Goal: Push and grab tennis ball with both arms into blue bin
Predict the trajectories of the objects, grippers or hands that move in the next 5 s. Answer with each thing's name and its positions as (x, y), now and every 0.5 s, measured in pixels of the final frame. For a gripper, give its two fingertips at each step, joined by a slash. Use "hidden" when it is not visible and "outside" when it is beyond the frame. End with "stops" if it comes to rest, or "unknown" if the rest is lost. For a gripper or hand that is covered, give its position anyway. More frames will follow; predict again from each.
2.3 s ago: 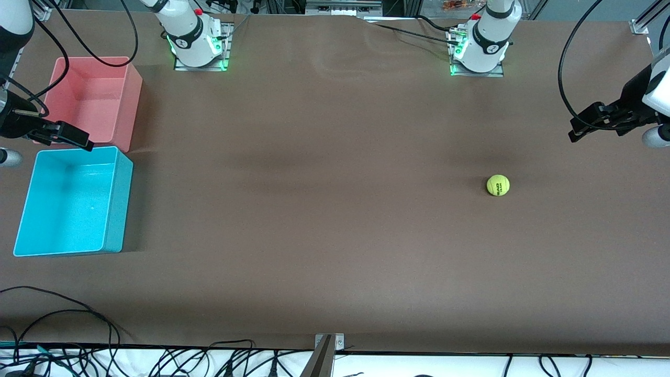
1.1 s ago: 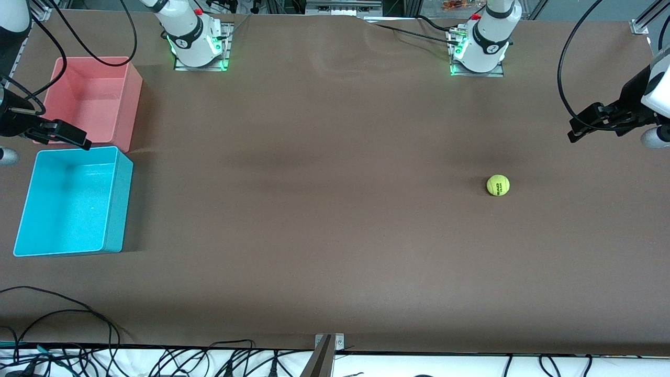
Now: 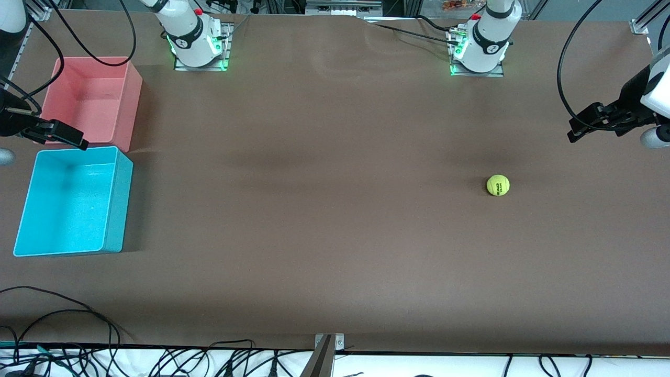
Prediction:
robot's right gripper: (47, 140)/(84, 146) (46, 140)/(84, 146) (41, 139)/(79, 145) (41, 139)/(79, 145) (41, 139)/(79, 145) (41, 139)/(79, 145) (41, 139)/(79, 145) (39, 137)/(77, 144) (37, 136)/(76, 142) (33, 133)/(72, 140) (31, 131)/(70, 138)

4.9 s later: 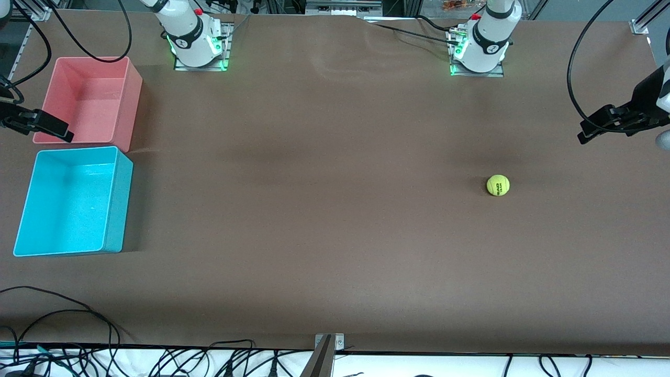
robot's left gripper: (581, 139)/(623, 132) (577, 141)/(619, 134) (567, 150)/(607, 144) (567, 163)/(607, 156) (555, 170)/(593, 163) (541, 180)/(576, 175) (528, 188)/(560, 182) (521, 195)/(550, 194) (524, 194)/(544, 199) (538, 195)/(539, 195) (542, 196)/(542, 197)
robot's right gripper: (30, 131)/(69, 138) (31, 131)/(70, 138) (31, 131)/(70, 138) (31, 132)/(70, 138) (31, 132)/(70, 138) (32, 132)/(71, 138) (31, 132)/(70, 138) (30, 131)/(69, 138) (35, 133)/(74, 139) (45, 139)/(85, 142) (48, 143)/(88, 142)

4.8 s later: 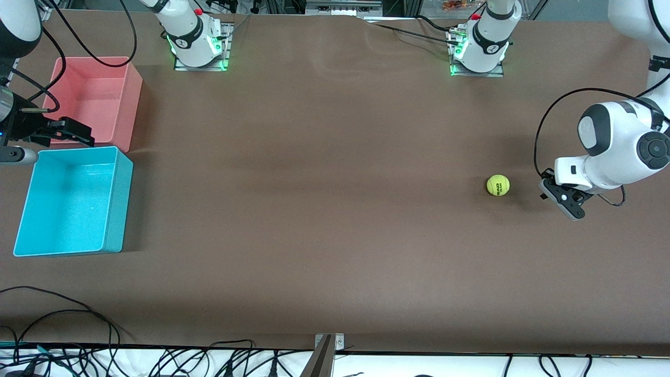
yellow tennis ball: (498, 185) (498, 185) (498, 185) (498, 185) (498, 185) (498, 185) (498, 185) (469, 189) (409, 198) (351, 205) (307, 212)
robot's left gripper: (544, 195)/(544, 195) (535, 195)/(535, 195) (528, 189)/(528, 189) (524, 186)/(524, 186) (522, 185)/(522, 186) (517, 185)/(518, 186) (514, 187)/(514, 187) (479, 186)/(479, 186) (461, 187)/(461, 187) (476, 190)/(480, 195) (496, 184)/(510, 201)
robot's right gripper: (50, 143)/(90, 143) (55, 145)/(93, 142) (71, 152)/(106, 145) (77, 154)/(111, 147) (81, 156)/(115, 148) (84, 157)/(117, 150) (86, 159)/(120, 151) (87, 159)/(120, 151) (89, 160)/(121, 152) (98, 166)/(128, 151) (98, 166)/(128, 151)

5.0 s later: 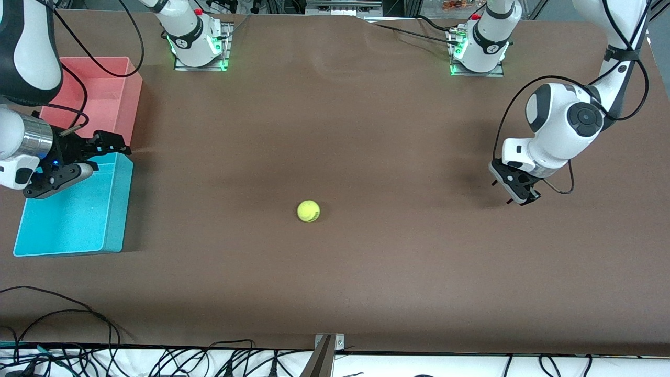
yellow tennis ball: (308, 212) (273, 217) (248, 222) (233, 226) (231, 227) (231, 227) (231, 227) (231, 227) (231, 227) (219, 227) (202, 226)
robot's left gripper: (496, 184)/(509, 201) (499, 181)/(520, 204) (526, 182)/(553, 205) (546, 174)/(581, 194) (545, 157)/(583, 172) (557, 139)/(598, 149) (564, 126)/(609, 131) (570, 130)/(615, 129) (583, 132)/(628, 126) (578, 132)/(619, 126) (571, 129)/(611, 124)
robot's right gripper: (98, 166)/(128, 151) (98, 166)/(128, 152) (102, 177)/(129, 159) (132, 200)/(156, 184) (176, 215)/(200, 204) (200, 223)/(226, 215) (209, 232)/(234, 225) (222, 231)/(247, 224) (221, 235)/(246, 229) (227, 236)/(244, 231) (206, 234)/(223, 228)

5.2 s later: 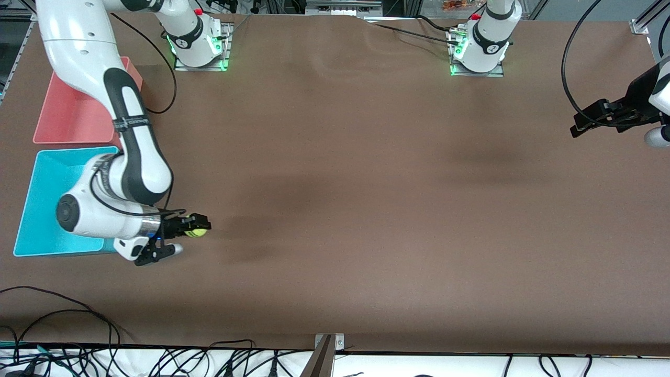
yellow tennis ball: (196, 225) (146, 205) (101, 187) (89, 184) (77, 181) (73, 180) (78, 183) (84, 186) stops
robot's right gripper: (193, 231)/(209, 226) (152, 216)/(169, 210) (94, 192)/(113, 188) (72, 184)/(91, 179) (69, 183)/(88, 178) (69, 189)/(89, 185) (74, 190)/(93, 186) (70, 189)/(96, 184) (70, 189)/(97, 183) (64, 189)/(90, 182) (45, 195)/(73, 185)

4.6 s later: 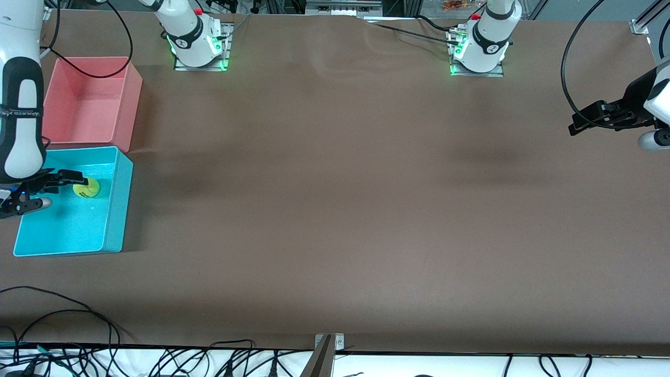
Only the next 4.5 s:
robot's right gripper: (60, 190)/(87, 182) (42, 197)/(71, 186) (47, 200)/(78, 187) (49, 193)/(82, 180) (51, 158)/(89, 149) (49, 131)/(88, 127) (62, 128)/(102, 127) (57, 126)/(97, 126) (57, 130)/(97, 132) (60, 139)/(99, 141)

